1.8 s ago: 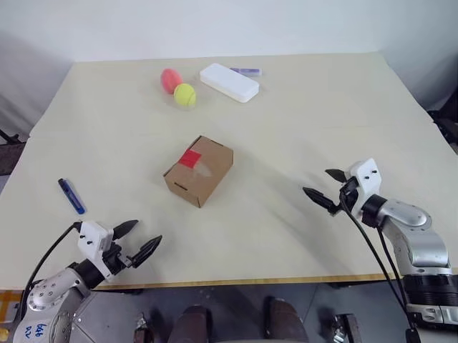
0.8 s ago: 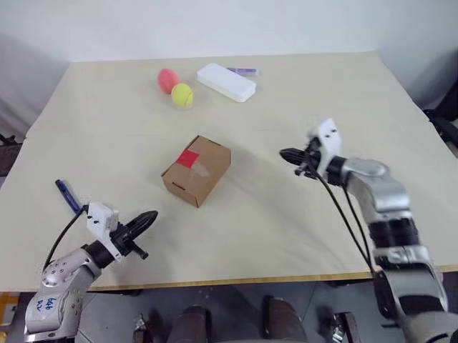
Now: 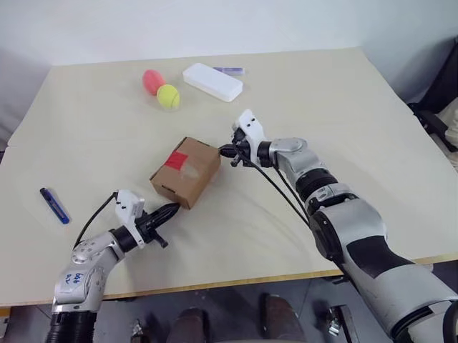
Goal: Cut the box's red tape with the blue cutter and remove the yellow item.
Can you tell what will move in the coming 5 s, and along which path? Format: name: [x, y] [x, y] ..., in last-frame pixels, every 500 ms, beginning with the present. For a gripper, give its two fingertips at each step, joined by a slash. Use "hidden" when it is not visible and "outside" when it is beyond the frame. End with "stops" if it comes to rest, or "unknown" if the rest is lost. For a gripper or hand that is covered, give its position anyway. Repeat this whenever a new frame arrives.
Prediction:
cardboard box with red tape: [185, 172] [202, 187] [219, 195] [237, 194] [246, 192] [247, 186] [245, 175] [246, 185] [250, 194] [257, 197] [258, 199]
blue cutter: [54, 206] [59, 202] [64, 198] [68, 196] [70, 194] [70, 194] [71, 193] [72, 192] [77, 189] [75, 190] [71, 193]
left gripper: [178, 204]/[180, 206] [180, 187]/[181, 189] [187, 176]/[189, 179] [203, 178]/[204, 181] [208, 181]/[209, 184] [209, 174]/[210, 177] [210, 158]/[211, 161] [215, 163]/[216, 166] [223, 167]/[224, 169] [215, 167]/[216, 169] [180, 160]/[188, 164]
right gripper: [219, 149]/[218, 151] [232, 195]/[231, 198] [250, 218]/[249, 221] [272, 207]/[272, 210] [282, 199]/[282, 202] [285, 190]/[285, 193] [284, 176]/[284, 178] [282, 190]/[282, 192] [284, 203]/[284, 205] [308, 205]/[308, 207] [324, 177]/[319, 185]

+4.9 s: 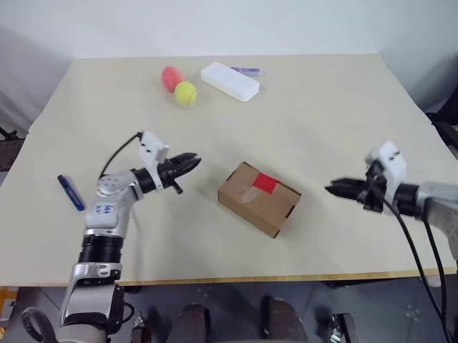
blue cutter: [71, 193] [70, 193] [69, 193] [68, 194] [65, 196] [63, 197] [55, 202] [59, 199] stops
left gripper: [197, 154]/[201, 159] [111, 185]/[137, 184] [34, 213]/[78, 204] [34, 209]/[74, 199] [52, 196]/[85, 195] [52, 205]/[73, 204] [52, 210]/[62, 209] [50, 207]/[74, 203] [49, 208]/[73, 204] [51, 212]/[60, 211] [50, 208]/[66, 206]
right gripper: [330, 182]/[325, 188] [302, 156]/[296, 171] [277, 135]/[270, 158] [271, 138]/[264, 161] [270, 141]/[262, 165] [273, 141]/[264, 163] stops

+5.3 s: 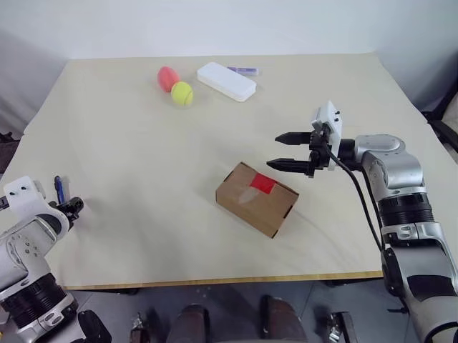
blue cutter: [61, 195] [57, 199] [55, 200] [57, 199] [61, 197] [72, 202] [129, 224] [163, 244] [178, 240] [177, 242] [173, 249]
left gripper: [50, 204]/[77, 200] [43, 206]/[76, 199] [35, 213]/[68, 206] [34, 214]/[62, 211] [47, 206]/[66, 207] [69, 212]/[74, 213] [123, 233]/[123, 236] [151, 247]/[152, 252] [164, 240]/[165, 245] [162, 242]/[164, 247] [158, 247]/[160, 253]
right gripper: [275, 139]/[266, 163] [269, 141]/[263, 166] [263, 144]/[259, 170] [264, 144]/[259, 171] [264, 144]/[260, 170] [263, 142]/[258, 169] [252, 143]/[248, 174] [221, 183]/[222, 212] [193, 234]/[192, 243] [191, 238]/[192, 245] [189, 244]/[189, 249]

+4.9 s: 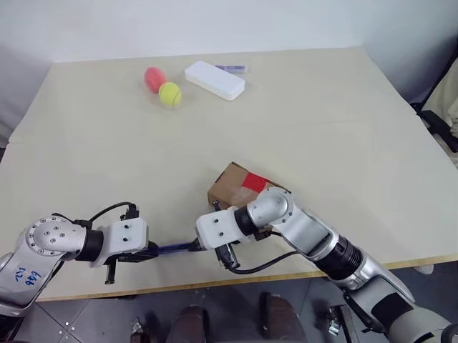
blue cutter: [173, 249] [174, 249] [174, 248] [176, 245] [175, 194] [196, 161] [209, 153] [210, 150] [214, 140] [241, 126] [277, 133]
left gripper: [158, 247]/[160, 253] [159, 247]/[160, 253] [159, 247]/[161, 253] [162, 245]/[164, 251] [163, 198]/[166, 203] [185, 165]/[189, 171] [197, 157]/[201, 164] [196, 151]/[203, 161] [174, 135]/[195, 158] [160, 137]/[182, 159] [221, 170]/[225, 177]
right gripper: [188, 244]/[188, 249] [190, 244]/[191, 249] [179, 245]/[180, 250] [177, 236]/[179, 243] [204, 177]/[200, 205] [216, 137]/[205, 160] [208, 145]/[201, 157] [206, 149]/[204, 154] [214, 137]/[214, 142] [241, 123]/[241, 128] [274, 132]/[273, 137]

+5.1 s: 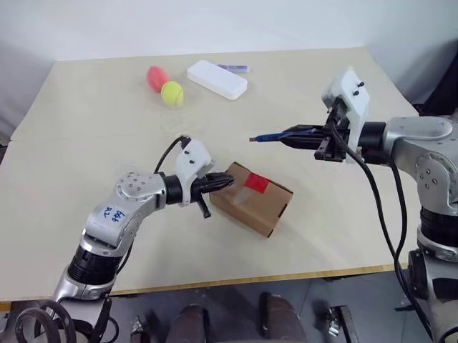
cardboard box with red tape: [251, 199] [253, 199] [255, 199] [258, 199] stops
blue cutter: [284, 134] [276, 157] [278, 165] [284, 160] [290, 169] [292, 165] [296, 172] [293, 171] [300, 166] [293, 161] [292, 162]
left gripper: [233, 177]/[234, 181] [236, 184]/[237, 186] [237, 184]/[238, 186] [239, 182]/[239, 185] [241, 182]/[241, 184] stops
right gripper: [281, 134]/[280, 139] [272, 154]/[271, 161] [273, 163]/[271, 169] [280, 158]/[279, 164] [285, 168]/[284, 173] [288, 163]/[287, 169] [291, 171]/[290, 176] [290, 170]/[289, 176] [296, 164]/[295, 170] [289, 159]/[288, 165] [288, 161]/[287, 166]

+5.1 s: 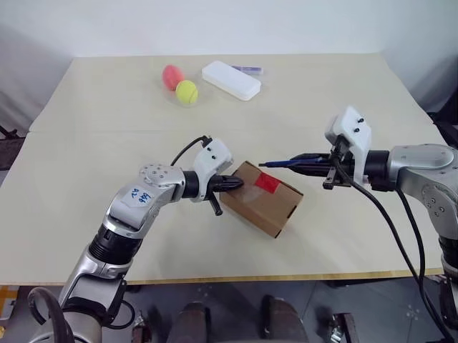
cardboard box with red tape: [260, 199] [260, 199] [260, 199] [261, 200] [261, 200] [262, 201] [262, 203] [262, 204] [265, 205] stops
blue cutter: [292, 162] [291, 167] [285, 161] [284, 162] [288, 165] [291, 168] [293, 170] [290, 171] [294, 176] [301, 182] [319, 194]
left gripper: [243, 181]/[243, 184] [243, 181]/[244, 184] [243, 181]/[244, 184] [243, 181]/[244, 184] [243, 181]/[244, 184] [243, 181]/[244, 184] [244, 182]/[244, 184] [246, 186]/[247, 189] [249, 187]/[249, 190] [251, 188]/[251, 191] [253, 187]/[253, 190]
right gripper: [288, 161]/[287, 166] [287, 165]/[286, 171] [280, 159]/[280, 165] [280, 160]/[280, 166] [283, 163]/[283, 169] [287, 166]/[286, 172] [289, 169]/[288, 174] [286, 170]/[286, 176] [291, 175]/[291, 180] [298, 181]/[298, 186] [316, 192]/[315, 198]

